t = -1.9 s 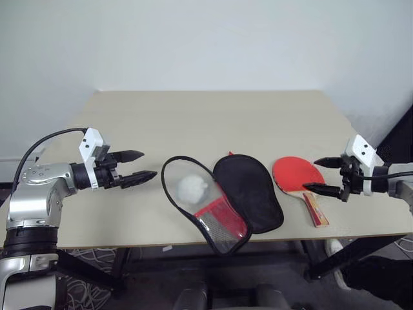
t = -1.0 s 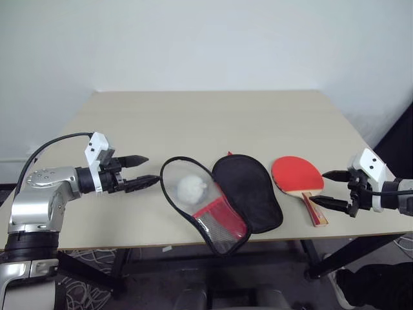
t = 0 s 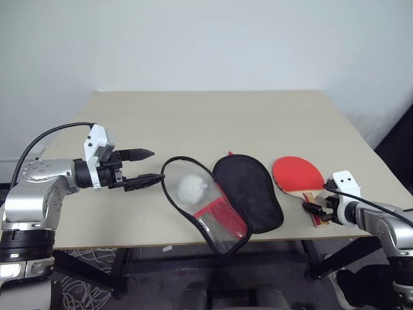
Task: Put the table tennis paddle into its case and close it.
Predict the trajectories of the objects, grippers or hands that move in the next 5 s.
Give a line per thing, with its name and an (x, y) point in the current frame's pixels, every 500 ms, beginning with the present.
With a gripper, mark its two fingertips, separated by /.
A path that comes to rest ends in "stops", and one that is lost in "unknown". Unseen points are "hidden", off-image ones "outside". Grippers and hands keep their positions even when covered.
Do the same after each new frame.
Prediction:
red table tennis paddle: (301, 184) (307, 180) (267, 149) (244, 179) (247, 181) (248, 183) (249, 185) (249, 185) (250, 185) stops
red and black paddle case: (223, 201) (223, 201) (223, 201) (223, 201) (224, 201) (225, 202) (226, 203) (226, 203) (230, 202) (243, 195) (257, 192)
left gripper: (155, 153)/(165, 176) (155, 154)/(165, 176) (159, 156)/(169, 179) (159, 156)/(170, 178) (159, 156)/(170, 178) (158, 155)/(168, 177) (157, 155)/(167, 177) (154, 163)/(164, 184) (166, 175)/(173, 193) (208, 176)/(210, 187) (248, 168)/(252, 177)
right gripper: (322, 196)/(303, 205) (322, 194)/(311, 198) (284, 170)/(272, 172) (264, 196)/(252, 200) (268, 200)/(257, 204) (269, 199)/(255, 204) (275, 187)/(256, 197) (294, 160)/(276, 177) (298, 154)/(280, 171) (297, 153)/(279, 170) (311, 143)/(288, 157)

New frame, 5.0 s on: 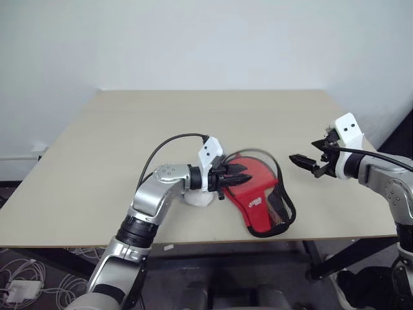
red table tennis paddle: (253, 185) (252, 185) (254, 186) (256, 186) (257, 186) (255, 186) (251, 187) (247, 197) (245, 206) stops
red and black paddle case: (257, 192) (256, 194) (258, 194) (260, 194) (261, 194) (258, 194) (255, 196) (247, 207) (246, 217) stops
blue and white plush zipper charm: (198, 191) (198, 191) (201, 190) (204, 190) (206, 189) (203, 189) (199, 189) (195, 192) (194, 196) stops
left gripper: (248, 168)/(252, 177) (252, 205)/(255, 211) (258, 210)/(261, 215) (265, 215)/(266, 218) (270, 216)/(271, 219) (261, 214)/(262, 217) (249, 216)/(249, 219) (233, 230)/(234, 233) (230, 241)/(231, 244) (228, 245)/(229, 250) (244, 228)/(247, 232)
right gripper: (311, 143)/(288, 157) (304, 154)/(294, 180) (298, 158)/(288, 183) (293, 161)/(282, 187) (289, 163)/(277, 188) (288, 161)/(276, 186) (286, 160)/(275, 185) (283, 161)/(271, 186) (280, 163)/(268, 188) (279, 163)/(268, 188) (278, 155)/(266, 179)

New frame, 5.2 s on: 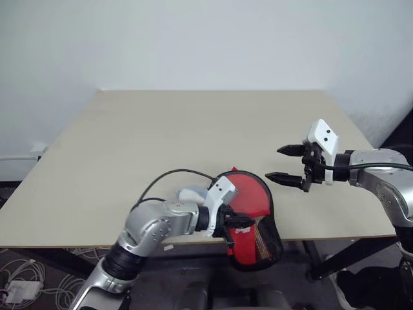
blue and white plush zipper charm: (193, 198) (194, 198) (194, 198) (194, 198) (194, 200) (194, 203) (189, 205) (192, 182) (195, 177) (199, 171) (196, 166)
left gripper: (252, 218)/(256, 222) (255, 217)/(257, 220) (256, 217)/(259, 219) (258, 217)/(261, 219) (261, 220)/(264, 222) (265, 224)/(267, 226) (263, 220)/(265, 222) (260, 212)/(263, 215) (256, 205)/(259, 207) (252, 204)/(255, 206) (241, 200)/(244, 203)
right gripper: (277, 150)/(265, 175) (267, 146)/(257, 170) (249, 146)/(240, 169) (215, 156)/(209, 176) (200, 170)/(199, 191) (190, 184)/(196, 207) (177, 196)/(181, 209) (188, 176)/(185, 180) (191, 170)/(188, 174) (195, 162)/(192, 166) (195, 155)/(192, 159)

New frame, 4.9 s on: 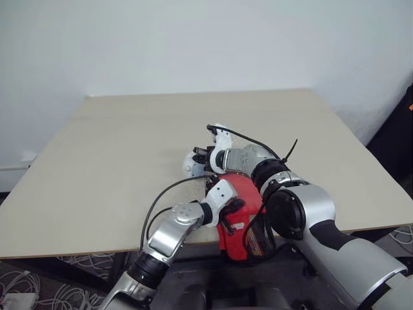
blue and white plush zipper charm: (196, 166) (194, 167) (205, 162) (215, 160) (211, 164) (206, 164) (206, 164) (206, 165) (210, 165) (219, 163) (230, 156)
left gripper: (243, 201)/(245, 203) (237, 199)/(239, 201) (234, 197)/(236, 200) stops
right gripper: (196, 154)/(193, 159) (193, 156)/(190, 161) (204, 151)/(201, 156) (214, 149)/(209, 154) (207, 136)/(199, 147) (199, 122)/(193, 140) (198, 139)/(197, 154) (196, 155)/(201, 169) (202, 161)/(208, 171) (215, 158)/(219, 163) (231, 148)/(234, 154)

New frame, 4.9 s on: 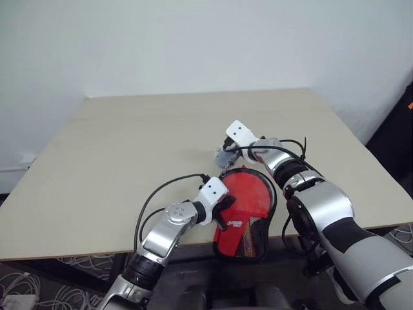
blue and white plush zipper charm: (227, 157) (241, 153) (238, 153) (236, 153) (236, 153) (235, 154) (235, 154) (236, 154) (246, 153) (258, 152) (271, 152)
left gripper: (234, 197)/(236, 200) (235, 195)/(237, 198) (236, 193)/(238, 196) (237, 193)/(239, 195) (237, 192)/(239, 194) (237, 192)/(239, 194) (237, 192)/(239, 194) (244, 186)/(247, 189) (247, 185)/(249, 188) stops
right gripper: (227, 150)/(230, 155) (248, 142)/(249, 149) (266, 137)/(266, 145) (257, 119)/(249, 136) (239, 125)/(229, 143) (237, 139)/(229, 152) (236, 148)/(233, 155) (236, 150)/(234, 156) (247, 150)/(244, 155) (261, 149)/(258, 154) (274, 149)/(272, 153)

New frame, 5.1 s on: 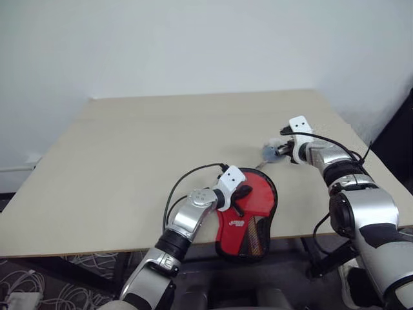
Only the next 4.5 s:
red table tennis paddle: (247, 205) (252, 206) (256, 206) stops
red and black paddle case: (247, 214) (251, 215) (254, 215) stops
blue and white plush zipper charm: (274, 151) (295, 164) (311, 178) (314, 194) (310, 216) (304, 235) (299, 249) (289, 268) (280, 287) (263, 287)
left gripper: (250, 187)/(253, 189) (255, 189)/(258, 191) (260, 190)/(262, 193) (262, 191)/(265, 193) (262, 191)/(265, 193) (261, 190)/(263, 192) (258, 188)/(261, 193) (252, 186)/(258, 195) (246, 184)/(255, 198) (236, 180)/(250, 198)
right gripper: (279, 149)/(276, 152) (301, 161)/(301, 166) (317, 177)/(318, 181) (323, 193)/(319, 197) (323, 214)/(316, 222) (320, 235)/(313, 245) (316, 235)/(309, 249) (305, 216)/(300, 238) (294, 197)/(291, 226) (288, 181)/(283, 207)

